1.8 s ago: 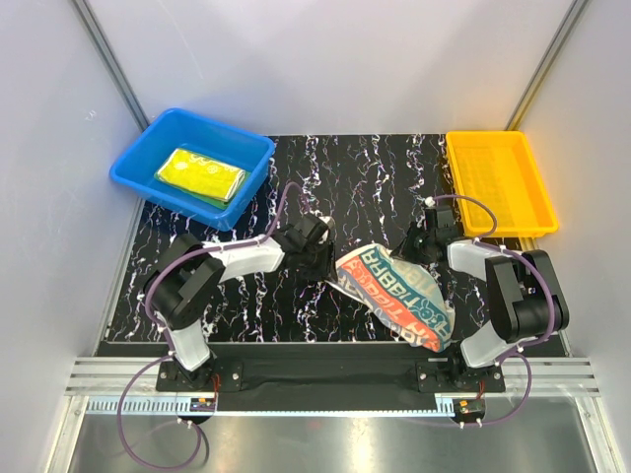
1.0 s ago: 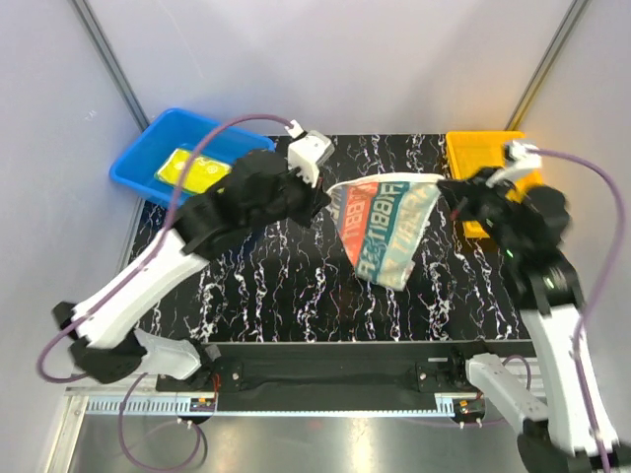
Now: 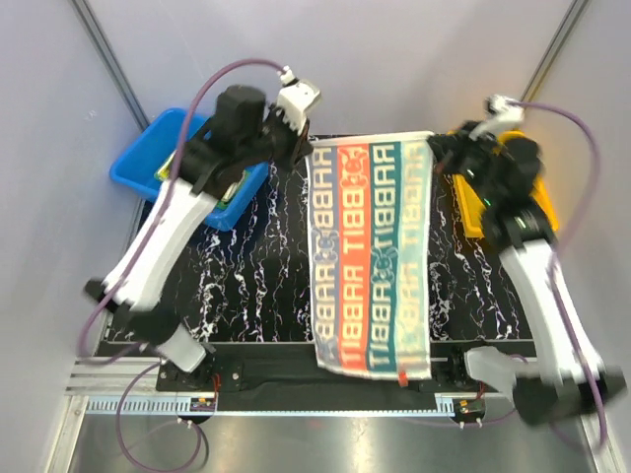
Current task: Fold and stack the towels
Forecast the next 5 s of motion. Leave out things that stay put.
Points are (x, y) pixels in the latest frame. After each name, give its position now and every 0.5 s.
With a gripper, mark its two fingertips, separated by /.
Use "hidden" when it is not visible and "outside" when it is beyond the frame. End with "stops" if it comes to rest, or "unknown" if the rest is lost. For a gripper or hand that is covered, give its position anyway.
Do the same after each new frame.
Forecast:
striped RABBIT print towel: (370, 255) (346, 234) (342, 240) (339, 251) (338, 259) (338, 262) stops
robot's left gripper: (312, 148)/(312, 148) (310, 170)/(310, 170) (307, 182)/(307, 182) (297, 197)/(297, 197) (296, 226)/(296, 226) (293, 248)/(293, 248) (290, 262)/(290, 262) (282, 281)/(287, 285) (286, 263)/(295, 267) (294, 275)/(301, 276) (297, 232)/(306, 233)
robot's right gripper: (432, 138)/(432, 138) (395, 156)/(395, 156) (395, 177)/(395, 177) (389, 208)/(389, 208) (389, 229)/(389, 229) (386, 251)/(386, 251) (386, 264)/(386, 264) (382, 288)/(385, 290) (380, 282)/(387, 286) (385, 272)/(389, 274) (382, 260)/(386, 262)

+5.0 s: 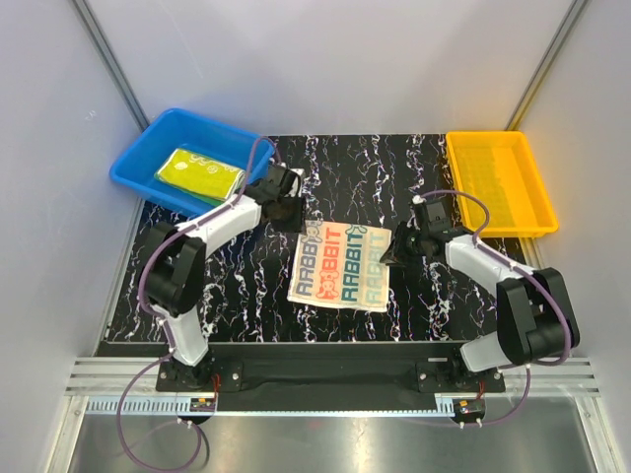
robot's left gripper: (297, 232)/(306, 233) (306, 229)/(313, 230) (301, 229)/(310, 229) (288, 282)/(296, 281) (297, 276)/(306, 277) (284, 280)/(294, 281) (279, 280)/(289, 281) (284, 283)/(284, 283) (280, 281)/(280, 281) (281, 281)/(282, 281) (296, 231)/(303, 232)
robot's right gripper: (382, 261)/(386, 262) (381, 290)/(382, 290) (372, 278)/(373, 278) (375, 298)/(376, 298) (374, 295)/(375, 296) (384, 298)/(385, 299) (382, 300)/(384, 302) (381, 284)/(385, 286) (376, 245)/(378, 246) (377, 240)/(381, 241) (365, 265)/(368, 265)

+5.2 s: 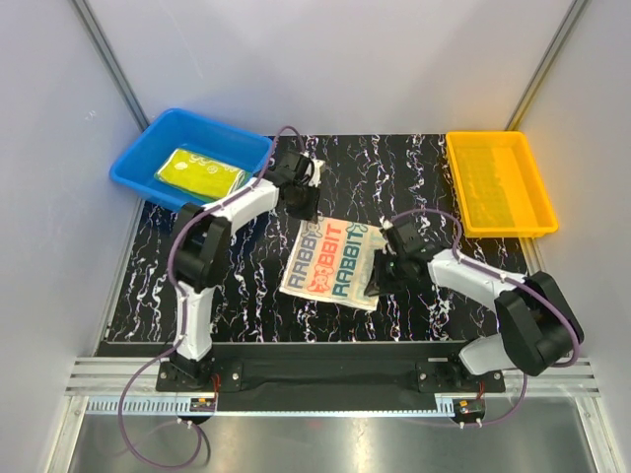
striped RABBIT print towel: (336, 261) (338, 261) (338, 261) (338, 261) (338, 262) (340, 255) (342, 246) (339, 251) (337, 260) stops
robot's left gripper: (312, 220)/(316, 221) (305, 217)/(314, 220) (300, 213)/(310, 220) (302, 207)/(311, 214) (308, 215)/(308, 215) (310, 205)/(310, 205) (308, 193)/(308, 193) (293, 212)/(293, 212) (289, 237)/(289, 237) (285, 253)/(286, 254) (280, 254)/(287, 258)
robot's right gripper: (366, 293)/(368, 293) (372, 303)/(376, 304) (369, 228)/(380, 228) (380, 230)/(388, 228) (383, 232)/(387, 231) (390, 222)/(390, 222) (395, 216)/(395, 216) (385, 237)/(385, 237) (384, 255)/(384, 255) (379, 278)/(381, 276) (379, 269)/(383, 266)

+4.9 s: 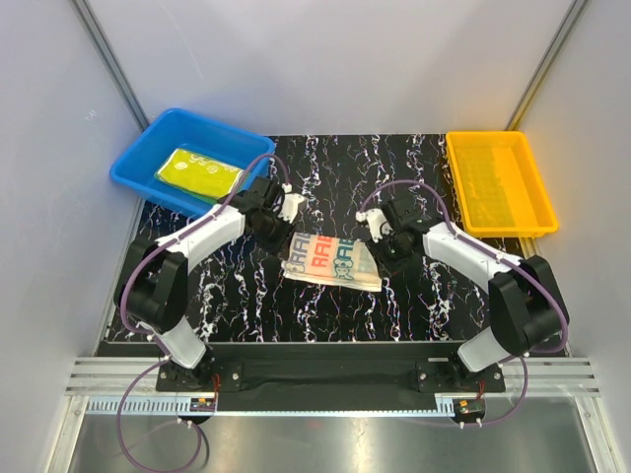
robot's left gripper: (283, 255)/(288, 258) (281, 263)/(289, 264) (279, 263)/(288, 263) (280, 268)/(289, 267) (285, 269)/(287, 269) (282, 270)/(288, 270) (288, 271)/(288, 271) (290, 262)/(290, 262) (284, 277)/(284, 277) (277, 272)/(281, 272) (289, 262)/(294, 262)
robot's right gripper: (381, 275)/(385, 272) (372, 278)/(377, 278) (371, 275)/(378, 275) (375, 287)/(381, 288) (375, 285)/(379, 286) (376, 283)/(381, 283) (377, 282)/(378, 282) (381, 276)/(381, 276) (383, 295)/(383, 295) (382, 292)/(385, 292) (377, 287)/(380, 288)

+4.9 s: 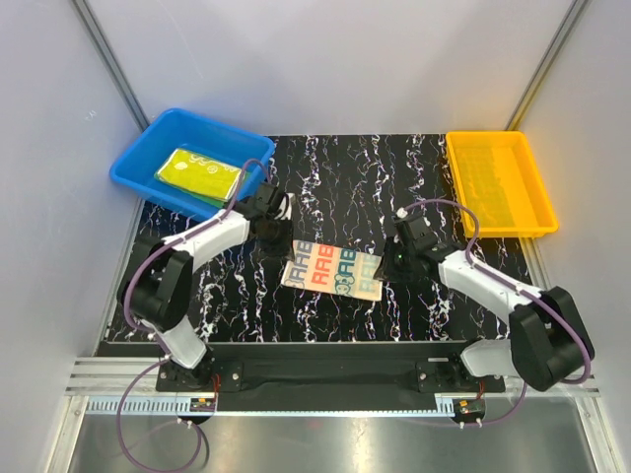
striped RABBIT print towel: (333, 270) (333, 271) (333, 271) (334, 271) (338, 270) (328, 262) (301, 244) (260, 190) (231, 176) (210, 169) (208, 172)
robot's left gripper: (289, 258)/(294, 258) (287, 248)/(297, 248) (284, 263)/(298, 264) (290, 263)/(301, 263) (303, 261)/(303, 261) (291, 247)/(291, 247) (270, 223)/(270, 223) (238, 167)/(238, 167) (192, 145)/(192, 145) (164, 151)/(176, 153) (207, 136)/(240, 139)
robot's right gripper: (376, 277)/(379, 278) (377, 286)/(381, 287) (370, 292)/(376, 293) (371, 282)/(377, 283) (371, 283)/(378, 284) (373, 282)/(380, 283) (373, 281)/(381, 282) (368, 271)/(376, 272) (358, 256)/(366, 256) (350, 244)/(359, 244) (344, 241)/(370, 240)

